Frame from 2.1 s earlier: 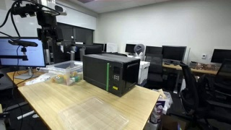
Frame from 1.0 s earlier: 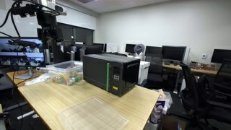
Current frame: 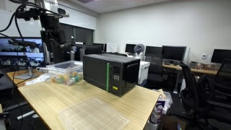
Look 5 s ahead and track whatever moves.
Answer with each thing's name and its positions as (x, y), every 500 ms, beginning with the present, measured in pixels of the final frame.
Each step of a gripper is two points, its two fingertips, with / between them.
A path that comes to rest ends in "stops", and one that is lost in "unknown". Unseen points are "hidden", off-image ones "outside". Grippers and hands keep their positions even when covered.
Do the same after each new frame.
robot gripper: (49, 51)/(63, 51) (54, 54)/(67, 55) (57, 57)/(70, 58) (64, 61)/(76, 63) (69, 65)/(80, 67) (73, 70)/(84, 72) (78, 73)/(88, 76) (83, 75)/(93, 78) (88, 77)/(98, 80) (92, 77)/(102, 80) (97, 78)/(107, 80)

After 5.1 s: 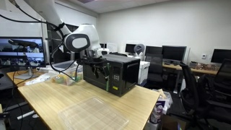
robot gripper: (97, 78)/(107, 81) (98, 78)/(108, 81) (99, 78)/(108, 81) (99, 78)/(108, 81) (101, 78)/(109, 81) (103, 78)/(111, 81) (106, 80)/(110, 81) stops

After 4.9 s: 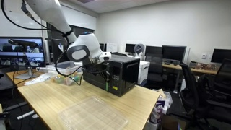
robot gripper: (106, 81)/(109, 82) (104, 81)/(106, 82) (100, 84)/(102, 84) (94, 83)/(101, 85) (92, 82)/(101, 85) (92, 82)/(101, 85) (92, 82)/(101, 85) (92, 82)/(101, 85) (92, 82)/(101, 85) (93, 81)/(102, 84) (94, 81)/(103, 84)

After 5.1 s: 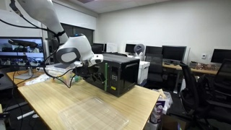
robot gripper: (95, 81)/(104, 83) (96, 81)/(105, 84) (97, 81)/(106, 84) (98, 82)/(107, 84) (100, 82)/(108, 84) (101, 82)/(108, 84) (102, 81)/(108, 83) (104, 82)/(108, 83) stops

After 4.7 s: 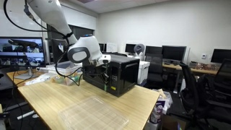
microwave door with green handle: (96, 74) (95, 74) (95, 74) (93, 74) (92, 75) stops
robot gripper: (105, 82)/(107, 83) (105, 82)/(107, 83) (103, 83)/(105, 84) (100, 84)/(103, 85) (95, 86)/(97, 88) (89, 87)/(93, 89) (83, 85)/(91, 89) (81, 82)/(90, 87) (80, 79)/(89, 84) (80, 78)/(89, 82) (82, 78)/(91, 81)

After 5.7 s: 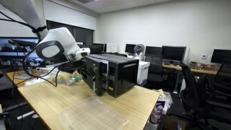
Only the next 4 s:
microwave door with green handle: (92, 75) (92, 75) (92, 75) (90, 75) (87, 76) (85, 76) (83, 76) stops
robot gripper: (86, 78)/(94, 81) (90, 75)/(99, 76) (91, 74)/(98, 75) (88, 74)/(91, 75) (81, 72)/(84, 72) (75, 67)/(81, 67) (70, 61)/(77, 61) (69, 57)/(78, 56) (68, 56)/(78, 55)

